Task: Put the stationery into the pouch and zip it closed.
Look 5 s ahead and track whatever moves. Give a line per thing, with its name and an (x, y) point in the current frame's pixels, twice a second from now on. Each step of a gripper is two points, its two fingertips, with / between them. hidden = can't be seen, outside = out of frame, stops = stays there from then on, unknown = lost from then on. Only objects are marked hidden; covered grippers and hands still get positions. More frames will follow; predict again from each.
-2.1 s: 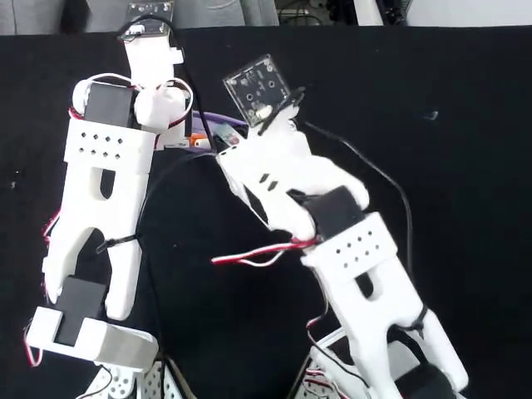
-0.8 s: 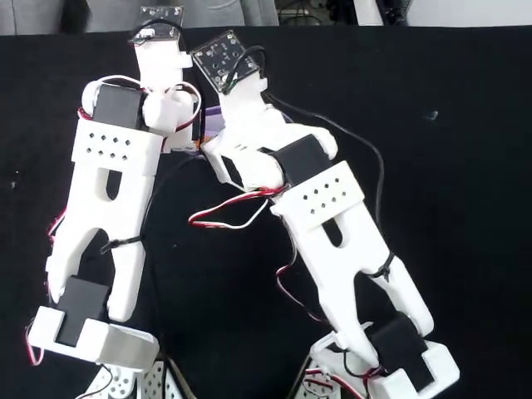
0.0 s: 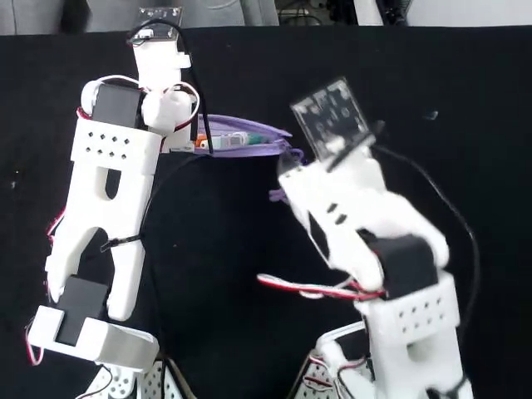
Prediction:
purple mesh zipper pouch: (238, 136) (238, 136) (238, 136) (238, 136) (238, 136) (238, 136) (238, 136) (238, 134) (231, 119) (235, 187) (236, 214)
small rectangular eraser: (223, 143) (223, 143) (223, 143) (223, 143) (223, 143) (223, 143) (223, 142) (223, 140) (223, 126) (229, 198) (232, 227)
left gripper: (190, 135)/(193, 138) (190, 135)/(193, 138) (190, 135)/(193, 138) (190, 135)/(193, 138) (190, 135)/(193, 138) (190, 135)/(193, 138) (190, 135)/(193, 138) (178, 128)/(234, 120) (133, 104)/(220, 81) (112, 102)/(199, 77) (78, 111)/(161, 85)
right gripper: (285, 153)/(309, 143) (293, 181)/(352, 161) (282, 176)/(314, 165) (287, 174)/(321, 161) (283, 175)/(317, 166) (290, 169)/(315, 164) (296, 164)/(313, 161) (299, 153)/(313, 148) (298, 106)/(314, 100) (297, 105)/(318, 97) (303, 159)/(324, 148)

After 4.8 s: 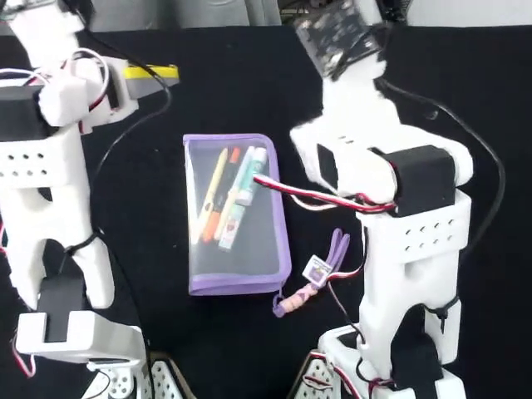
purple mesh zipper pouch: (236, 214) (236, 214) (236, 214) (236, 214) (234, 213) (228, 206) (219, 194) (211, 183) (194, 151) (202, 133) (211, 130)
small rectangular eraser: (232, 227) (232, 227) (232, 227) (232, 227) (229, 226) (223, 216) (215, 200) (207, 184) (187, 153) hidden hidden
left gripper: (93, 101)/(179, 73) (56, 126)/(135, 102) (47, 139)/(120, 115) (43, 145)/(114, 121) (43, 145)/(114, 121) (43, 145)/(114, 121) (43, 145)/(114, 121) (43, 145)/(114, 121) (44, 147)/(115, 124) (45, 148)/(117, 127) (74, 153)/(146, 142)
right gripper: (301, 123)/(322, 113) (306, 212)/(326, 199) (296, 278)/(312, 258) (288, 311)/(297, 285) (282, 311)/(287, 292) (277, 288)/(281, 275) (271, 255)/(277, 244) (264, 223)/(272, 212) (251, 176)/(260, 166) (238, 130)/(249, 118) (229, 109)/(241, 96)

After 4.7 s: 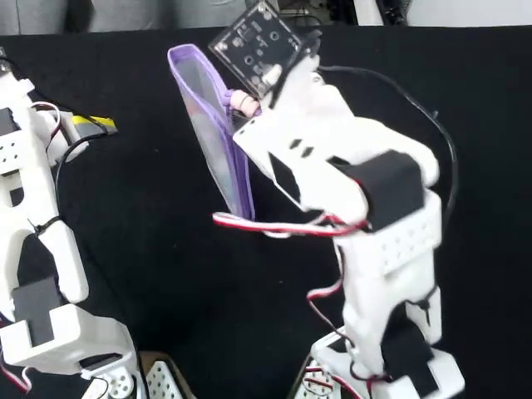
purple mesh zipper pouch: (214, 133) (209, 128) (206, 125) (206, 125) (206, 125) (208, 125) (211, 126) (205, 126) (206, 125) (194, 131) (192, 132)
left gripper: (46, 149)/(117, 127) (93, 156)/(165, 151) (140, 161)/(212, 174) (183, 154)/(254, 190) (196, 143)/(263, 174) (157, 136)/(230, 152) (155, 135)/(231, 149) (175, 126)/(249, 151) (177, 112)/(249, 144) (150, 101)/(223, 126) (164, 107)/(196, 115)
right gripper: (234, 115)/(246, 101) (225, 105)/(237, 92) (218, 96)/(230, 84) (218, 96)/(230, 84) (218, 96)/(230, 84) (218, 96)/(230, 84) (218, 96)/(230, 84) (218, 96)/(230, 84) (219, 99)/(231, 86) (197, 121)/(209, 108) (203, 118)/(215, 106)

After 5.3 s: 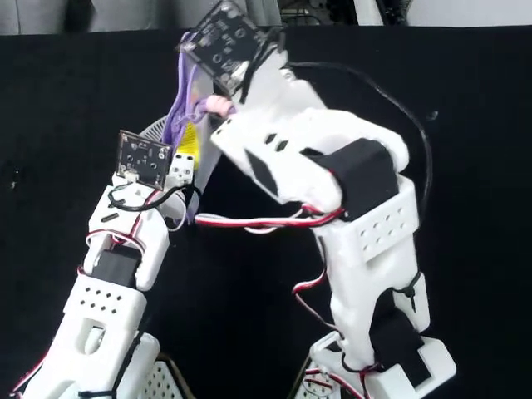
purple mesh zipper pouch: (193, 131) (195, 146) (190, 179) (185, 201) (185, 206) (202, 202) (209, 196) (228, 192) (247, 189) stops
small rectangular eraser: hidden hidden hidden hidden hidden (220, 186) (223, 185) (242, 185) (261, 185) stops
left gripper: (172, 115)/(190, 119) (185, 122)/(203, 128) (188, 136)/(206, 141) (191, 146)/(205, 150) (195, 154)/(207, 157) (194, 150)/(205, 154) (197, 151)/(206, 155) (189, 145)/(220, 155) (182, 139)/(234, 154) (175, 133)/(233, 149) (164, 159)/(188, 166)
right gripper: (211, 115)/(223, 102) (220, 84)/(232, 73) (226, 54)/(238, 45) (235, 48)/(246, 42) (242, 63)/(253, 58) (259, 91)/(269, 86) (275, 94)/(285, 90) (305, 108)/(317, 105) (335, 122)/(349, 120) (346, 91)/(379, 89) (399, 49)/(434, 47)

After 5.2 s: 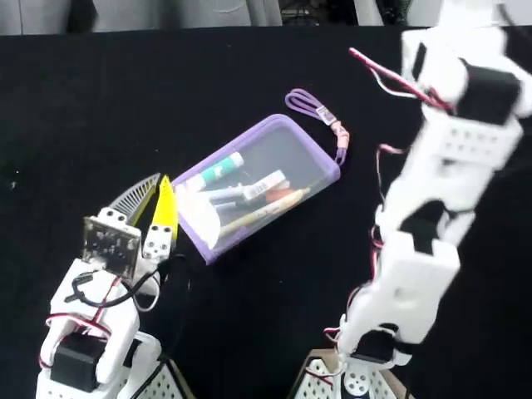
left gripper: (160, 173)/(166, 175) (158, 218)/(165, 219) (140, 237)/(145, 238) (129, 247)/(135, 248) (130, 249)/(136, 250) (126, 249)/(132, 250) (121, 249)/(127, 250) stops
right gripper: (424, 33)/(459, 32) (471, 10)/(492, 8) (451, 104)/(476, 102) (413, 171)/(431, 171) (388, 204)/(400, 205) (368, 226)/(378, 226) (359, 248)/(367, 248) (358, 252)/(366, 252) stops

